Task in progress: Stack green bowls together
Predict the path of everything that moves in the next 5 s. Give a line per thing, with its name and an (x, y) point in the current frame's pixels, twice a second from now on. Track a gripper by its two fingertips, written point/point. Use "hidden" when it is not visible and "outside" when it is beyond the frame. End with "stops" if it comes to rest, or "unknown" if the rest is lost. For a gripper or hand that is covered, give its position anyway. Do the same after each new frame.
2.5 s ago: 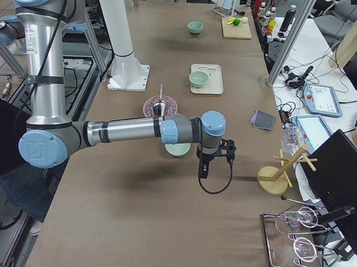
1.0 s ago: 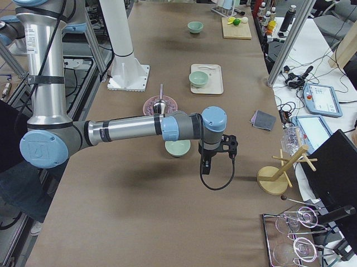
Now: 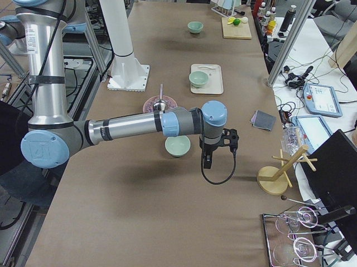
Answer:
robot's left gripper: outside outside outside outside outside outside outside outside outside/(206, 3) (205, 11)/(204, 15) (203, 16)/(202, 19)
robot's right gripper: (206, 147)/(206, 166) (207, 146)/(207, 165) (207, 146)/(207, 164) (205, 147)/(205, 165) (205, 146)/(204, 165) (205, 145)/(205, 163) (205, 142)/(205, 161) (206, 143)/(205, 161) (208, 140)/(208, 158) (209, 136)/(209, 154) (210, 133)/(210, 150)

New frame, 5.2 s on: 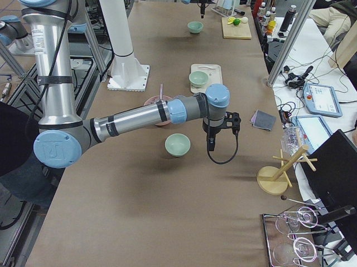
green bowl: (195, 27) (195, 27) (195, 27) (199, 26) (203, 24) (208, 26) (214, 29) (214, 35) (213, 41) (211, 47) (207, 53)
green bowl: (177, 145) (177, 145) (177, 145) (177, 145) (177, 145) (177, 145) (177, 145) (178, 145) (178, 144) (179, 143) (182, 139)
robot's left gripper: (202, 18)/(201, 21) (200, 23)/(198, 26) (198, 26)/(196, 29) (197, 28)/(197, 28) (203, 24)/(203, 24) (212, 26)/(212, 26) (214, 29)/(214, 29) (213, 33)/(213, 33) (211, 41)/(211, 41) (209, 46)/(209, 47) (206, 52)/(206, 52)
robot's right gripper: (210, 132)/(210, 149) (210, 131)/(210, 148) (210, 131)/(211, 148) (211, 129)/(212, 145) (212, 115)/(213, 131) (203, 119)/(204, 133) (186, 138)/(187, 153) (177, 143)/(178, 158) (176, 145)/(177, 159) (178, 151)/(178, 153) (180, 149)/(180, 149)

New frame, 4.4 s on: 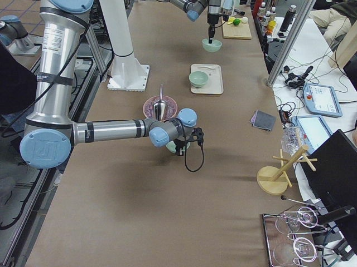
green bowl: (212, 46) (208, 52) (204, 58) (202, 63) (200, 68) (199, 73) (199, 75) stops
green bowl: (178, 144) (181, 140) (184, 136) (186, 133) (189, 131) (191, 128) (200, 113) (208, 97) (211, 85) (206, 80) (202, 75)
robot's left gripper: (210, 45)/(210, 45) (207, 50)/(207, 51) (201, 58)/(201, 58) (198, 68)/(198, 68) (197, 71)/(198, 71) (200, 71)/(200, 71) (203, 67)/(204, 69) (208, 58)/(209, 60) (212, 44)/(214, 46) (214, 39)/(214, 41) (214, 39)/(214, 41)
robot's right gripper: (177, 150)/(178, 154) (179, 150)/(179, 151) (186, 144)/(186, 145) (190, 141)/(190, 141) (191, 140)/(191, 140) (191, 139)/(191, 140) (196, 134)/(196, 134) (211, 116)/(211, 117) (211, 89)/(211, 90) (205, 78)/(205, 78) (202, 78)/(202, 78)

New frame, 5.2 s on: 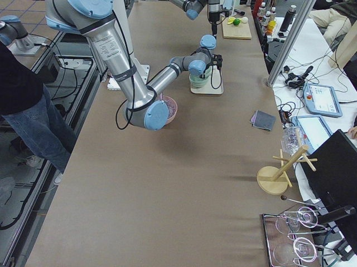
robot's left gripper: (214, 39)/(214, 41) (214, 39)/(214, 41) (214, 39)/(214, 41) (221, 27)/(222, 31) (227, 5)/(227, 10) outside outside outside outside stops
robot's right gripper: (201, 78)/(201, 78) (200, 77)/(200, 78) (203, 73)/(203, 81) (215, 75)/(214, 87) (230, 101)/(231, 114) (222, 138)/(226, 153) (213, 159)/(215, 177) (207, 167)/(206, 186) (208, 166)/(207, 185) (208, 163)/(208, 182) (208, 162)/(208, 182)

